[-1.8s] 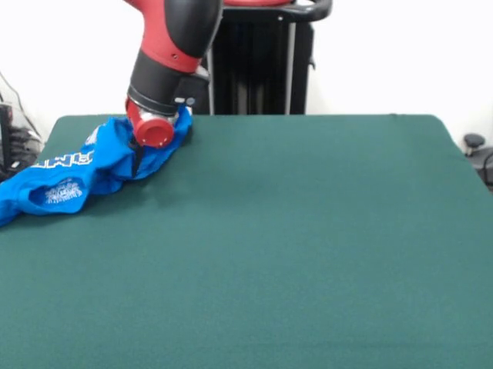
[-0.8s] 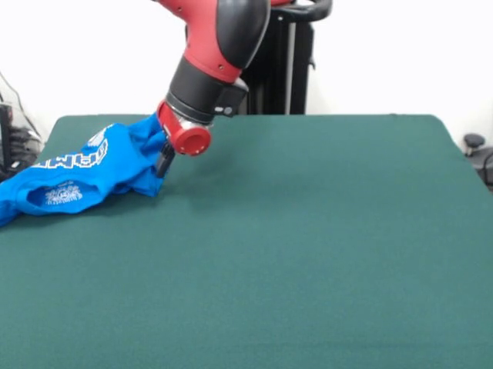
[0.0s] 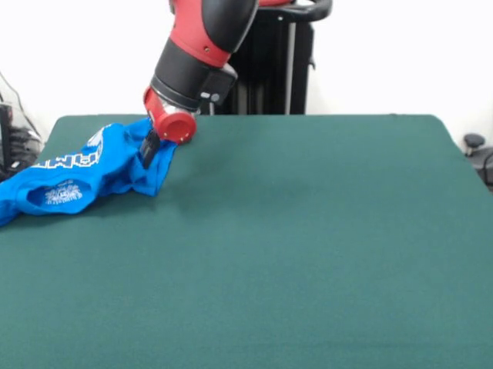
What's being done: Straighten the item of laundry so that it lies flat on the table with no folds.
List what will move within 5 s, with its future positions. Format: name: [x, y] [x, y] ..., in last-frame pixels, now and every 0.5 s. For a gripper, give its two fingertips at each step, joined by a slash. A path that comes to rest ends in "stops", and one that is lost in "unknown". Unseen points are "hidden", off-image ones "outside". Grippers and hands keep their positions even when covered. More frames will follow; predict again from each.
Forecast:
blue printed T-shirt: [89, 168] [89, 168] [89, 168] [89, 168] [89, 168] [91, 166] [93, 166] [97, 170] [110, 195] [173, 215] [214, 224]
gripper: [142, 165]/[142, 164] [132, 175]/[129, 161] [130, 178]/[126, 164] [129, 174]/[129, 174] [129, 181]/[129, 181] [152, 164]/[152, 164] [176, 135]/[176, 135] [184, 130]/[184, 130] [214, 141]/[214, 141] [284, 139]/[284, 139] [340, 148]/[340, 148]

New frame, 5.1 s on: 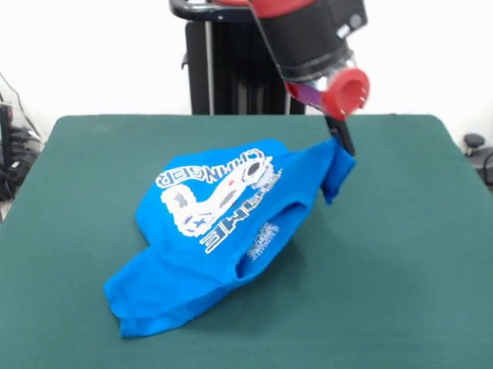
blue printed T-shirt: [221, 225] [227, 233] [231, 233] [290, 235] [323, 236] [365, 238] [389, 246] stops
gripper: [348, 156]/[348, 156] [357, 192]/[357, 192] [376, 195]/[376, 195] [422, 171]/[422, 171] [456, 160]/[456, 160] outside outside outside/[489, 113] [426, 134]/[404, 124] [328, 148]/[314, 134] [248, 143]/[240, 129]

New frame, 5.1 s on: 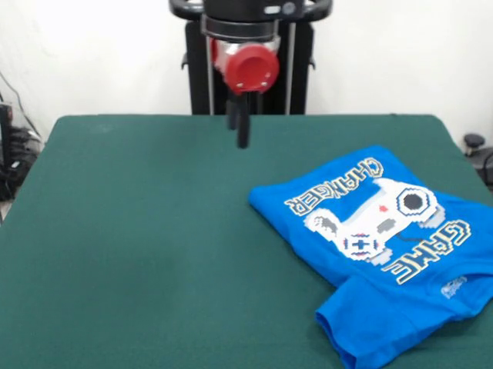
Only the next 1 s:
gripper: [237, 147]/[230, 133] [188, 177]/[184, 160] [182, 174]/[180, 158]

